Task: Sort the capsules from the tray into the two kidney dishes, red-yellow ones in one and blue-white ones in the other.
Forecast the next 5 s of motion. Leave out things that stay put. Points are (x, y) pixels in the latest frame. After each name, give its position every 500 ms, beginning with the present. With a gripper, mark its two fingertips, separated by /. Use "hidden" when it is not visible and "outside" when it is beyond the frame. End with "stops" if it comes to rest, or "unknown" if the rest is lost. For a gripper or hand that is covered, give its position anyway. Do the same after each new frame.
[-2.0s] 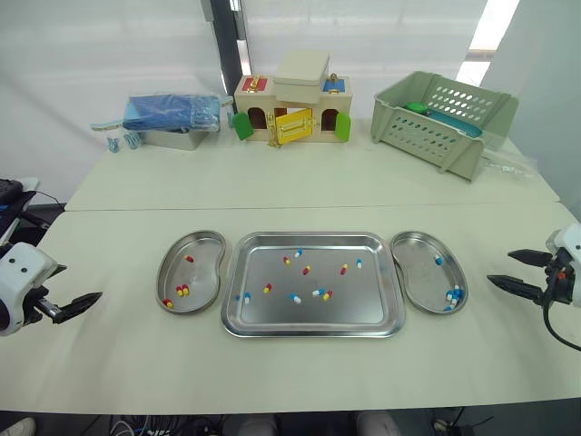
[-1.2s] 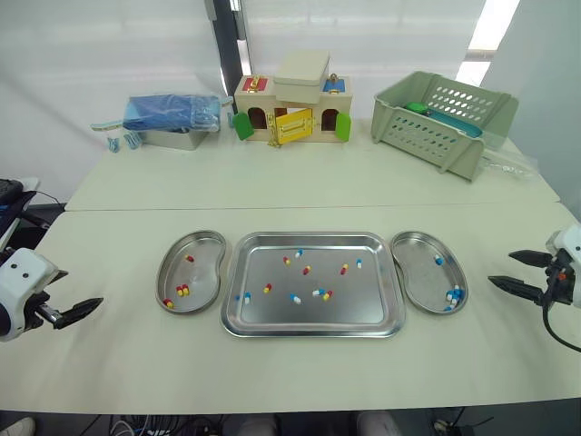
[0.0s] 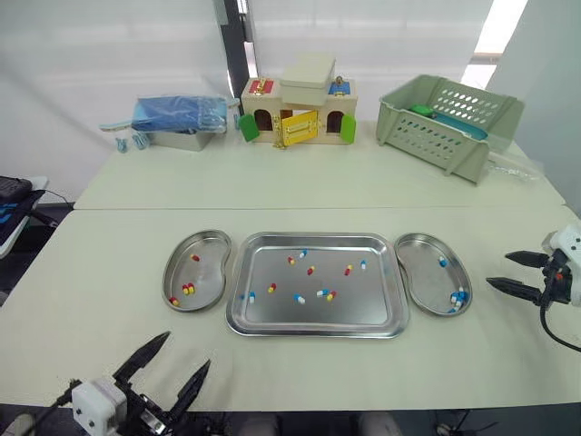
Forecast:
blue-white capsule: (251, 297) (251, 298) (252, 296) (249, 297) (247, 298) hidden (242, 299) (264, 279) (321, 284) (388, 294) (436, 307)
left gripper: (171, 332)/(211, 359) (183, 332)/(228, 361) (188, 330)/(232, 359) (186, 333)/(231, 358) (180, 333)/(227, 357) (179, 331)/(226, 355) (179, 330)/(226, 355) (202, 331)/(243, 367) (222, 333)/(258, 378) (242, 336)/(273, 389) (241, 322)/(271, 373)
right gripper: (505, 255)/(486, 279) (511, 241)/(496, 267) (334, 241)/(334, 281) (264, 275)/(260, 314) (247, 282)/(242, 315) (242, 291)/(241, 307) (241, 294)/(240, 303) (262, 273)/(260, 285) (327, 264)/(321, 283) (403, 257)/(392, 284) (457, 253)/(445, 284)

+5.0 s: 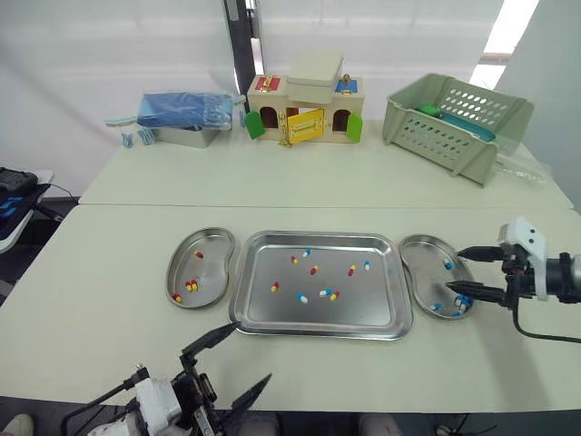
red-yellow capsule: (274, 287) (273, 286) (271, 287) (271, 286) (271, 286) (271, 286) (271, 286) (271, 288) (270, 287) (268, 285) (192, 264)
left gripper: (241, 322)/(271, 373) (155, 301)/(187, 335) (97, 293)/(129, 322) (183, 279)/(200, 317) (254, 268)/(253, 310) (271, 271)/(259, 309) (276, 273)/(264, 305) (274, 283)/(269, 295) (273, 283)/(269, 294) (270, 281)/(267, 292) (192, 261)/(196, 270)
right gripper: (457, 253)/(445, 284) (513, 264)/(499, 293) (519, 282)/(507, 312) (473, 321)/(466, 363) (433, 327)/(421, 376) (425, 332)/(410, 381) (424, 332)/(406, 381) (423, 332)/(404, 379) (420, 329)/(402, 376) (416, 326)/(399, 375) (407, 325)/(399, 381)

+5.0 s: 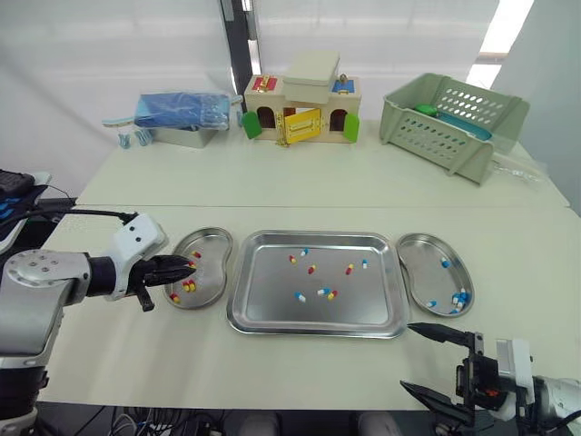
red-yellow capsule: (192, 264) (199, 281) (190, 278) (184, 281) (184, 281) (184, 281) (183, 282) hidden hidden hidden hidden
left gripper: (192, 261)/(196, 270) (188, 262)/(201, 275) (134, 254)/(164, 277) (77, 247)/(113, 267) (144, 246)/(169, 273) (212, 244)/(224, 278) (257, 244)/(265, 280) (270, 246)/(284, 275) (282, 247)/(302, 271) (284, 248)/(301, 266) (289, 253)/(298, 262)
right gripper: (407, 325)/(399, 381) (407, 322)/(403, 379) (422, 319)/(415, 372) (441, 315)/(430, 362) (433, 320)/(420, 367) (425, 324)/(411, 371) (419, 327)/(402, 373) (416, 328)/(396, 372) (413, 329)/(389, 372) (409, 318)/(383, 360) (406, 314)/(380, 356)

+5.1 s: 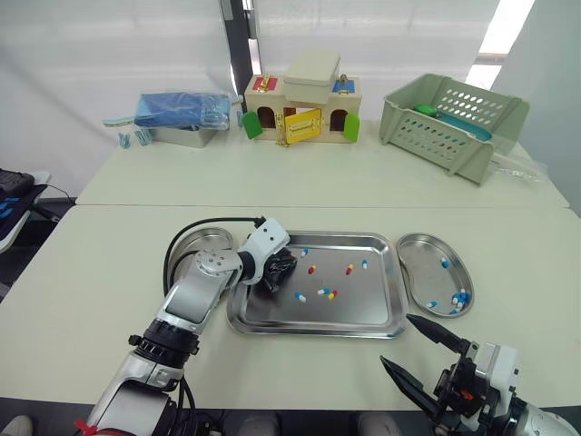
red-yellow capsule: (292, 258) hidden hidden hidden hidden (218, 272) stops
left gripper: (290, 254)/(297, 261) (290, 254)/(296, 260) (289, 253)/(294, 260) (236, 240)/(241, 245) (197, 254)/(206, 260) (175, 253)/(204, 266) (106, 249)/(140, 270) (43, 263)/(80, 288) (81, 281)/(116, 310) (173, 320)/(206, 360) (201, 338)/(237, 381)
right gripper: (406, 314)/(379, 356) (406, 314)/(379, 356) (403, 313)/(377, 353) (389, 327)/(373, 382) (384, 320)/(374, 378) (397, 314)/(387, 368) (449, 287)/(434, 327) (523, 282)/(504, 306) (523, 281)/(506, 304) (518, 277)/(504, 301) (470, 245)/(462, 280)

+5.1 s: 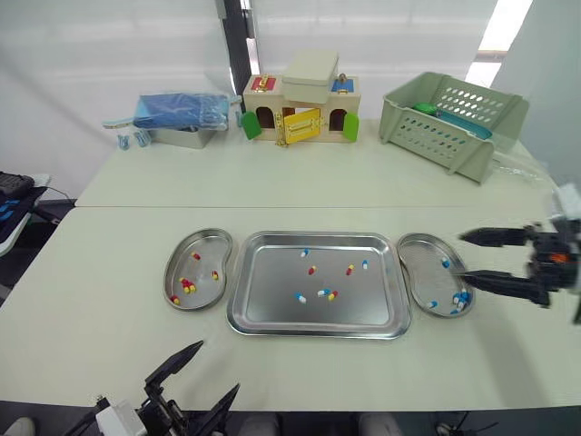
blue-white capsule: (300, 298) (301, 297) (299, 297) (298, 295) (343, 294) (448, 282) (437, 284) stops
left gripper: (203, 341)/(240, 383) (207, 331)/(243, 371) (205, 329)/(243, 368) (205, 329)/(242, 368) (224, 328)/(255, 375) (254, 332)/(277, 391) (255, 332)/(278, 391) (233, 324)/(262, 374) (191, 326)/(229, 364) (188, 324)/(229, 357) (193, 321)/(236, 352)
right gripper: (458, 237)/(452, 274) (301, 268)/(290, 307) (299, 283)/(293, 308) (300, 291)/(298, 300) (342, 289)/(340, 297) (449, 280)/(447, 286) (455, 270)/(440, 290) (466, 249)/(446, 273) (523, 233)/(500, 250) (436, 233)/(420, 258) (332, 236)/(325, 269)

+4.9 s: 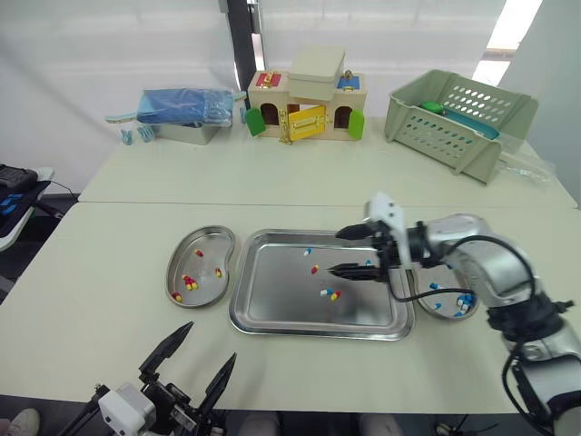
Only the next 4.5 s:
blue-white capsule: (307, 252) (304, 252) (301, 252) hidden (296, 253) (365, 246) (405, 257) (434, 273) (441, 275) (442, 273)
left gripper: (193, 322)/(236, 352) (193, 321)/(236, 351) (193, 321)/(236, 349) (193, 319)/(237, 347) (195, 319)/(239, 348) (220, 323)/(255, 367) (232, 328)/(263, 377) (238, 332)/(267, 385) (179, 313)/(212, 356) (102, 289)/(142, 318)
right gripper: (335, 235)/(328, 270) (318, 240)/(313, 266) (302, 244)/(298, 262) (299, 247)/(296, 257) (299, 248)/(297, 256) (369, 244)/(367, 250) (414, 244)/(405, 258) (448, 247)/(430, 268) (478, 253)/(458, 277) (507, 261)/(488, 286)

